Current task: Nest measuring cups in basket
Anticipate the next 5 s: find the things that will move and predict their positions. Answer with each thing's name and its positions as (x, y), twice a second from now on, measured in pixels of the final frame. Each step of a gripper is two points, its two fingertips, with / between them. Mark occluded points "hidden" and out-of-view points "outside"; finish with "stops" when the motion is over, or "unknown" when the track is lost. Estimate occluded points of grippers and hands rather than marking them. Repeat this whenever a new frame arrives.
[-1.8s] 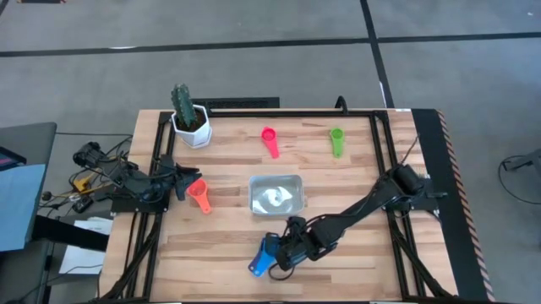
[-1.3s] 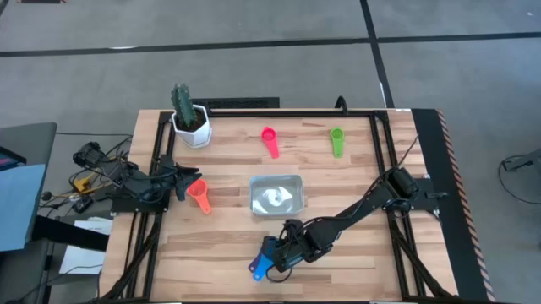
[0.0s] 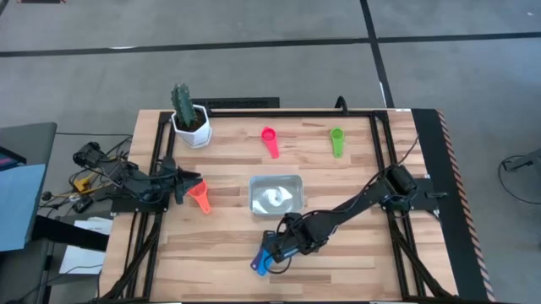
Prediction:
robot's left gripper: (201, 175)/(202, 179) (211, 196)/(211, 200) (228, 229)/(228, 229) (247, 248)/(247, 248) (255, 260)/(255, 260) (257, 258)/(257, 258) (260, 259)/(260, 259) (256, 259)/(256, 259) (261, 251)/(261, 251) (262, 249)/(262, 249) (255, 224)/(255, 224)
robot's right gripper: (279, 246)/(284, 246) (288, 242)/(295, 241) (294, 256)/(299, 255) (289, 263)/(293, 262) (282, 268)/(283, 268) (280, 262)/(280, 262) (275, 260)/(276, 260) (279, 267)/(280, 267) (276, 257)/(276, 257) (281, 256)/(283, 255) (284, 239)/(286, 236)

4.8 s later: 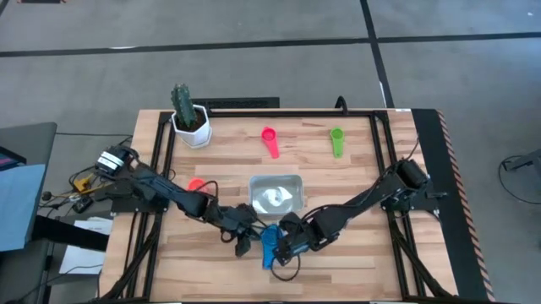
robot's left gripper: (260, 238)/(260, 238) (240, 201)/(240, 201) (222, 182)/(222, 182) (230, 174)/(231, 175) (240, 189)/(241, 189) (232, 194)/(233, 195) stops
robot's right gripper: (288, 247)/(290, 246) (278, 230)/(280, 226) (270, 189)/(271, 185) (278, 185)/(278, 181) (285, 213)/(283, 209) (265, 227)/(263, 219) (269, 238)/(266, 232) (267, 235)/(265, 229) (270, 233)/(268, 227) (271, 234)/(269, 230) (270, 232)/(270, 232)

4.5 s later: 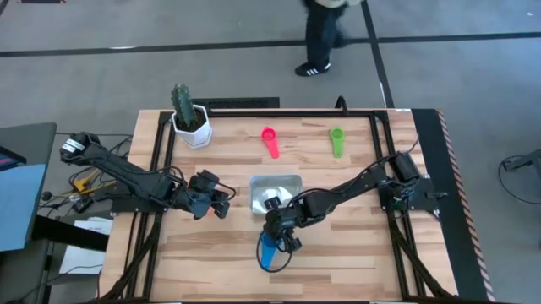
light blue measuring cup: (269, 247) (270, 247) (270, 241) (288, 231) (297, 233) (303, 236) stops
orange measuring cup: (199, 194) (199, 194) (199, 194) (199, 194) (199, 194) (199, 194) (199, 194) (220, 199) (251, 217) (274, 237) (271, 246)
robot's left gripper: (228, 194)/(229, 195) (228, 193)/(229, 194) (228, 193)/(229, 194) (228, 192)/(229, 193) (226, 190)/(227, 191) (195, 178)/(197, 179) (188, 183)/(195, 184) (209, 185)/(209, 185) (264, 194)/(264, 194) (275, 222)/(275, 222) (274, 224)/(275, 227)
robot's right gripper: (271, 234)/(269, 230) (270, 232)/(270, 232) (271, 227)/(271, 227) (295, 195)/(295, 195) (305, 220)/(305, 220) (302, 215)/(303, 213) (310, 218)/(314, 209) (328, 204)/(332, 198) (337, 197)/(339, 194) (340, 202)/(342, 199) (339, 202)/(341, 199)

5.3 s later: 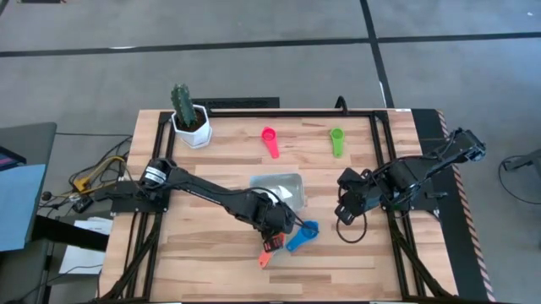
light blue measuring cup: (303, 235) (303, 235) (303, 235) (304, 241) (300, 240) (284, 232) (271, 235) (270, 239) (270, 243) stops
robot's left gripper: (273, 223)/(275, 229) (265, 197)/(267, 202) (250, 186)/(252, 188) (233, 184)/(235, 187) (229, 185)/(230, 187) (210, 171)/(212, 174) (202, 175)/(204, 177) (202, 176)/(204, 178) (206, 184)/(208, 187) (219, 194)/(221, 196) (218, 199)/(220, 202)
robot's right gripper: (338, 203)/(342, 198) (321, 222)/(328, 214) (310, 224)/(313, 214) (312, 229)/(313, 225) (307, 229)/(307, 228) (288, 213)/(288, 212) (270, 219)/(269, 218) (269, 224)/(269, 223) (270, 225)/(269, 224) (270, 228)/(270, 227) (271, 229)/(270, 228)

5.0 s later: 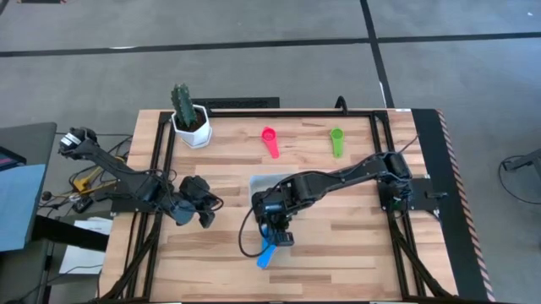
robot's left gripper: (218, 199)/(220, 202) (219, 197)/(220, 199) (218, 198)/(219, 200) (217, 198)/(218, 200) (218, 195)/(219, 197) (233, 174)/(237, 178) (236, 158)/(243, 161) (245, 131)/(251, 133) (257, 133)/(261, 135) (258, 136)/(261, 138) (253, 146)/(256, 149)
robot's right gripper: (271, 229)/(270, 228) (269, 233)/(269, 231) (274, 235)/(274, 233) (273, 234)/(273, 228) (267, 221)/(268, 210) (300, 191)/(303, 183) (296, 158)/(299, 152) (297, 134)/(300, 132) (292, 130)/(297, 127) (294, 127)/(298, 125) (286, 136)/(290, 134)

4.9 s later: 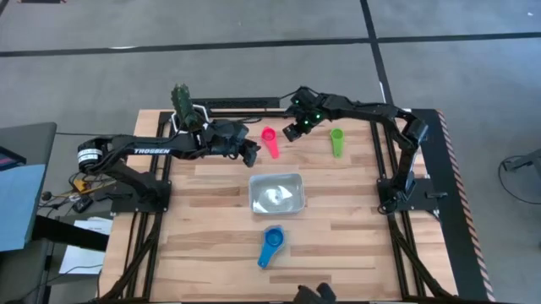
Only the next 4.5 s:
pink measuring cup: (270, 141) (270, 141) (270, 141) (269, 142) (271, 143) (278, 148) (280, 150) stops
robot's left gripper: (257, 143)/(260, 146) (238, 155)/(240, 159) (234, 156)/(237, 159) stops
robot's right gripper: (288, 135)/(292, 133) (283, 135)/(289, 133) (272, 131)/(279, 129) (270, 137)/(275, 134) (270, 137)/(271, 137) (278, 144)/(278, 144) (279, 143)/(281, 142) (279, 137)/(285, 133) (279, 139)/(284, 135) (281, 140)/(282, 139)

